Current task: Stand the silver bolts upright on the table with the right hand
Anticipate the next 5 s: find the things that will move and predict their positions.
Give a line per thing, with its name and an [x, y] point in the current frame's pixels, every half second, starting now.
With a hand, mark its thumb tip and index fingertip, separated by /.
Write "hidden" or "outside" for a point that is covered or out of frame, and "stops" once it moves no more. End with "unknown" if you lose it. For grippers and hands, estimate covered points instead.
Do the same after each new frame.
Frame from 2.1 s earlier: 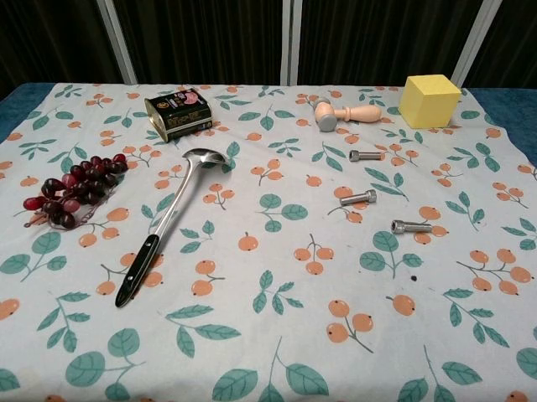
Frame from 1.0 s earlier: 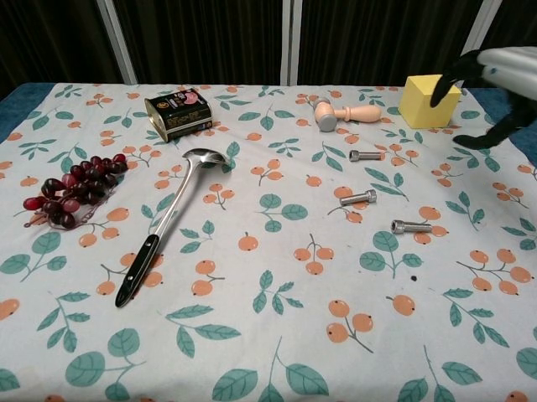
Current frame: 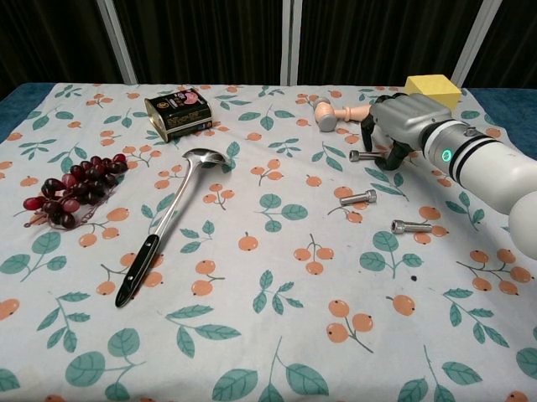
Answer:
silver bolt: [365, 156] [362, 154] [352, 141] [345, 144] [343, 142] [343, 142] hidden hidden hidden hidden hidden
silver bolt: [358, 199] [358, 199] [358, 199] [358, 199] [358, 199] [358, 199] [358, 199] [357, 198] [347, 196] [323, 194] [315, 194]
five-fingered robot hand: [376, 162]/[369, 151] [372, 153]/[365, 147] [361, 134]/[354, 131] [353, 137]/[342, 132] [353, 137]/[335, 125] [355, 156]/[329, 134] [360, 197]/[345, 182] [352, 206]/[341, 196] [345, 202]/[338, 199] [318, 198]/[311, 191] [310, 195]/[303, 188]

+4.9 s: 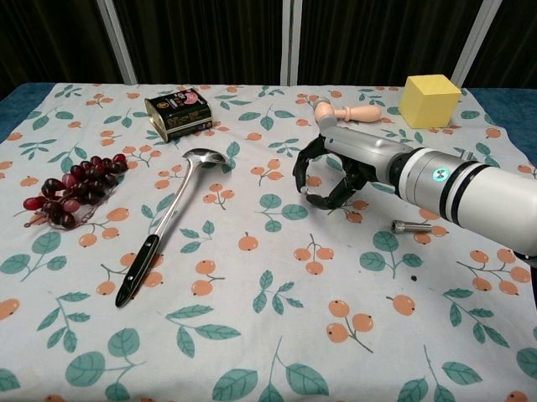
silver bolt: [314, 197] [318, 189] stops
silver bolt: [411, 227] [411, 227] [411, 227] [411, 227] [411, 227] [411, 227] [411, 227] [415, 231] [418, 189] [394, 188] [390, 192]
five-fingered robot hand: [308, 198]/[300, 190] [316, 189]/[308, 183] [318, 185]/[309, 179] [348, 185]/[335, 176] [419, 191]/[402, 173] [440, 217]/[424, 200] [430, 233]/[419, 220] [429, 230]/[419, 223] [432, 183]/[424, 178] [405, 178]/[397, 176] [400, 184]/[392, 180]

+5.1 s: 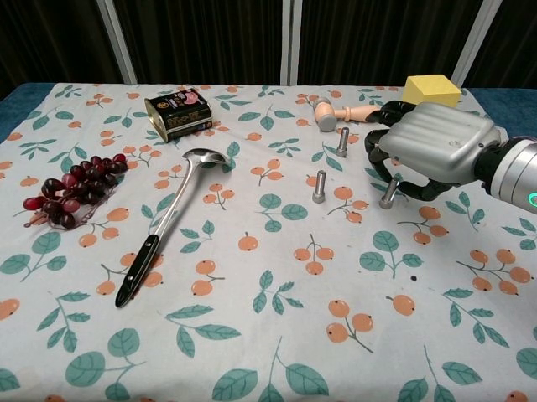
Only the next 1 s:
five-fingered robot hand: [399, 185]/[391, 181] [402, 184]/[386, 179] [466, 142]/[429, 100]

